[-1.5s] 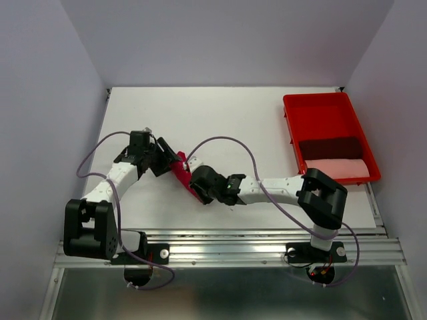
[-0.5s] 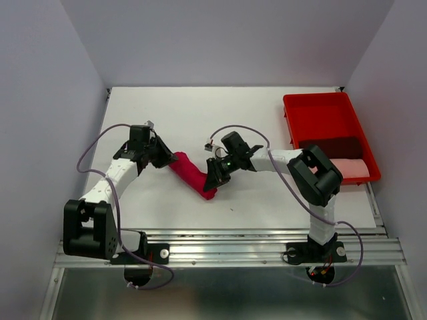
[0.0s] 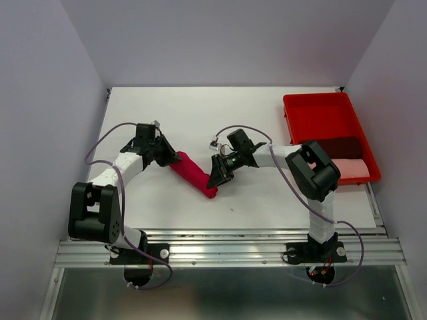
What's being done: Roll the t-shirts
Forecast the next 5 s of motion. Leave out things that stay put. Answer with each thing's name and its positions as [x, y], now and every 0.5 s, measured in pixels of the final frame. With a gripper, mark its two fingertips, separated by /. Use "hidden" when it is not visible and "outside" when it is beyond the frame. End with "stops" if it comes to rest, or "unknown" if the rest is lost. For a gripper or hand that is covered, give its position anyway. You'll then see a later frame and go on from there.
robot's left gripper: [181, 158]/[181, 158] [185, 160]/[185, 160] [185, 159]/[185, 159] [185, 159]/[185, 159] [185, 159]/[185, 159] [186, 160]/[186, 160] [186, 160]/[186, 160] [186, 161]/[186, 161] [184, 163]/[184, 163] [177, 172]/[177, 172] [174, 171]/[174, 171]
robot's right gripper: [207, 188]/[208, 188] [208, 185]/[210, 185] [211, 181]/[221, 182] [208, 169]/[212, 168] [194, 168]/[194, 168] [202, 177]/[202, 177] [209, 171]/[209, 171] [218, 181]/[218, 181] [221, 185]/[221, 185] [222, 180]/[222, 180] [219, 169]/[219, 169]

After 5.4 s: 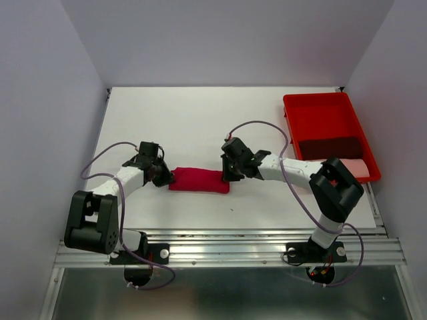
red plastic bin: [330, 138] [330, 138] [330, 138] [328, 138] [310, 137] [283, 134] [281, 133] [281, 133] [278, 134] stops
dark maroon rolled t-shirt: [330, 148] [330, 148] [330, 148] [329, 148] [311, 146] [283, 142] [282, 142] [282, 142] [278, 143] stops
pale pink rolled t-shirt: [337, 169] [337, 169] [337, 169] [334, 168] [317, 166] [289, 162] [288, 161] [288, 161] [281, 162] stops
robot's left gripper: [174, 180]/[174, 180] [166, 159]/[166, 159] [166, 161]/[169, 160] [166, 162]/[169, 160] [167, 162]/[170, 160] [167, 164]/[170, 163] [167, 165]/[171, 163] [168, 165]/[171, 163] [168, 165]/[171, 164] [166, 166]/[171, 164] [163, 169]/[175, 162]
robot's right gripper: [222, 179]/[223, 179] [261, 132]/[275, 134] [288, 132]/[308, 136] [278, 137]/[295, 140] [257, 136]/[273, 138] [231, 130]/[247, 134] [248, 128]/[267, 132] [251, 158]/[270, 161] [231, 168]/[249, 169] [234, 157]/[254, 158] [219, 184]/[239, 185]

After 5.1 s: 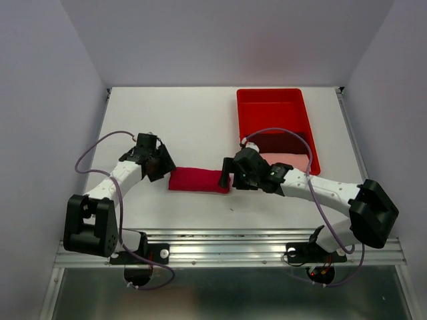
crimson rolled t-shirt: [199, 180] [200, 181] [202, 181] [202, 181] [202, 181] [197, 180] [190, 179] [185, 178] [183, 177] stops
robot's left gripper: [164, 175]/[176, 169] [170, 184]/[178, 179] [170, 183]/[180, 176] [168, 182]/[182, 173] [174, 185]/[182, 180] [171, 178]/[171, 178] [162, 179]/[162, 179] [162, 179]/[162, 179] [159, 179]/[159, 179] stops
robot's right gripper: [219, 182]/[239, 184] [218, 177]/[238, 179] [216, 176]/[237, 178] [216, 177]/[237, 178] [216, 177]/[236, 178] [214, 178]/[235, 179] [201, 181]/[219, 183] [204, 181]/[219, 183] [203, 178]/[218, 181] [203, 178]/[214, 181] [203, 177]/[203, 177]

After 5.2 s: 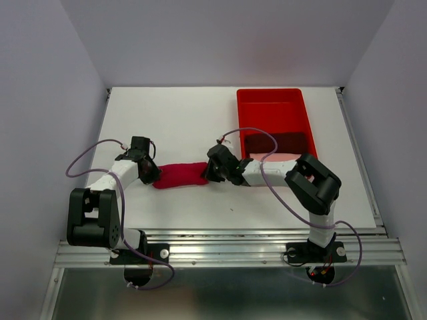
crimson rolled t-shirt: [181, 175] [188, 163] [202, 136] [246, 107] [264, 110] [269, 118] [271, 122] [272, 123] stops
robot's left gripper: [158, 179]/[158, 179] [164, 165]/[164, 165] [177, 136]/[177, 136] [225, 101]/[225, 101] [243, 108]/[243, 108] [250, 117]/[250, 117] [252, 122]/[252, 122] [253, 123]/[253, 123] [251, 123]/[256, 122] [250, 123]/[257, 121] [249, 115]/[256, 113]
robot's right gripper: [204, 175]/[204, 175] [213, 162]/[214, 162] [228, 138]/[229, 138] [273, 110]/[275, 110] [290, 114]/[292, 115] [295, 119]/[296, 120] [296, 124]/[297, 125] [296, 126]/[297, 126] [295, 127]/[299, 128] [293, 115]/[311, 119] [273, 99]/[290, 103]

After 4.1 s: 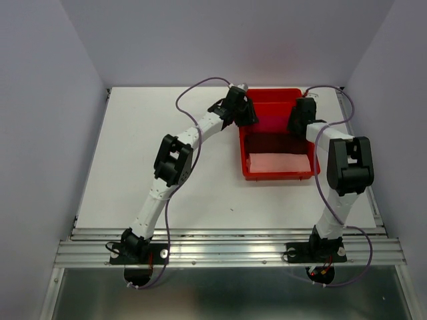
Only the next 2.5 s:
robot's left gripper: [251, 123]/[257, 121] [249, 123]/[257, 122] [247, 112]/[255, 110] [231, 108]/[239, 105] [216, 109]/[224, 107] [180, 125]/[189, 123]
robot's right gripper: [293, 126]/[303, 128] [292, 111]/[310, 116] [267, 102]/[283, 106] [264, 113]/[280, 117] [271, 89]/[290, 94] [292, 115]/[314, 122]

